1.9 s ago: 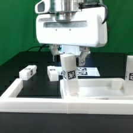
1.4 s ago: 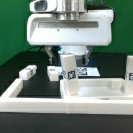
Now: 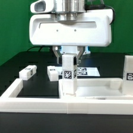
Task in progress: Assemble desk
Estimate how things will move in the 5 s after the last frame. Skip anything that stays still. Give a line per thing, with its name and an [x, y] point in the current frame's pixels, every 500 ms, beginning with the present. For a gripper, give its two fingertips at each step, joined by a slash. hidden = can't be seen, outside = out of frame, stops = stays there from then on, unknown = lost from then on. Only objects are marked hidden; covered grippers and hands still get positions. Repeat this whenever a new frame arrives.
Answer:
white desk leg: [70, 74] [71, 75] [72, 74] [72, 74] [72, 74] [72, 74] [73, 74] stops
white desk top: [96, 91] [98, 91] [98, 91] [98, 91] [98, 91] [98, 91] [98, 91] [98, 92] [100, 92] stops
white desk leg: [130, 76] [132, 76] [132, 76] [132, 76] [132, 76] [132, 76] [132, 76] [132, 76] [132, 77] stops
gripper: [63, 63]/[74, 64] [65, 64]/[72, 65] [65, 63]/[72, 65] [63, 61]/[83, 64] [61, 62]/[86, 63] [61, 63]/[86, 63] [67, 63]/[79, 63] [68, 63]/[79, 63] [67, 63]/[77, 64] [70, 64]/[76, 65] [66, 63]/[85, 66]

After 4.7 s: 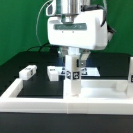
gripper: [68, 63]/[78, 66] [64, 63]/[86, 66] [61, 63]/[87, 63] [61, 63]/[85, 63] [67, 63]/[78, 63] [66, 63]/[77, 64] [69, 63]/[75, 65] [65, 62]/[79, 65] [60, 63]/[83, 65] [61, 64]/[87, 64] [60, 65]/[84, 64]

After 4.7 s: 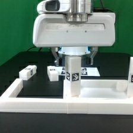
gripper: [61, 65]/[86, 64] [64, 65]/[80, 64] [66, 65]/[77, 65] [67, 65]/[78, 66] [68, 65]/[75, 67] [65, 64]/[80, 67] [62, 64]/[87, 66] [63, 64]/[88, 64] [67, 64]/[82, 63] [69, 64]/[80, 64] [67, 63]/[78, 65]

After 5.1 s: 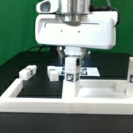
gripper: [67, 63]/[77, 65] [67, 63]/[75, 65] [64, 62]/[82, 66] [62, 63]/[86, 65] [63, 64]/[89, 64] [64, 65]/[84, 64] [69, 65]/[79, 64] [68, 64]/[80, 64] [66, 63]/[76, 64] [65, 62]/[74, 65] [60, 59]/[79, 63]

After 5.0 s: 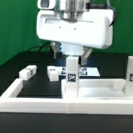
gripper: [60, 59]/[79, 63] [65, 48]/[91, 49] [69, 48]/[94, 50] [80, 51]/[104, 54] [84, 55]/[105, 57] [87, 58]/[106, 60] [87, 63]/[98, 66] [91, 64]/[97, 67] [85, 75]/[90, 82] [83, 81]/[88, 89] [84, 84]/[86, 86]

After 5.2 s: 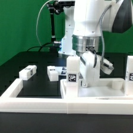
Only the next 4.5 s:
white desk leg: [73, 77] [73, 77] [75, 74] [79, 75] [91, 73] [105, 72] [112, 70] [116, 67] [116, 65] [112, 63]
white desk top: [98, 92] [98, 91] [91, 86] [91, 85] [86, 83] [89, 83] [90, 82] [91, 81] [88, 80] [84, 79]
white desk leg: [132, 76] [132, 76] [125, 70] [125, 68] [113, 63] [110, 60] hidden hidden hidden hidden
white desk leg: [53, 73] [53, 73] [53, 73] [53, 73] [53, 73] [53, 73] [53, 73] [53, 73] [50, 73] [48, 73]
gripper: [84, 85]/[84, 86] [83, 85]/[84, 85] [74, 78]/[75, 79] [73, 79]/[74, 79] [63, 80]/[64, 81] [64, 81]/[66, 81] [67, 82]/[69, 82] [71, 84]/[72, 84] [71, 84]/[73, 84] [77, 86]/[78, 85]

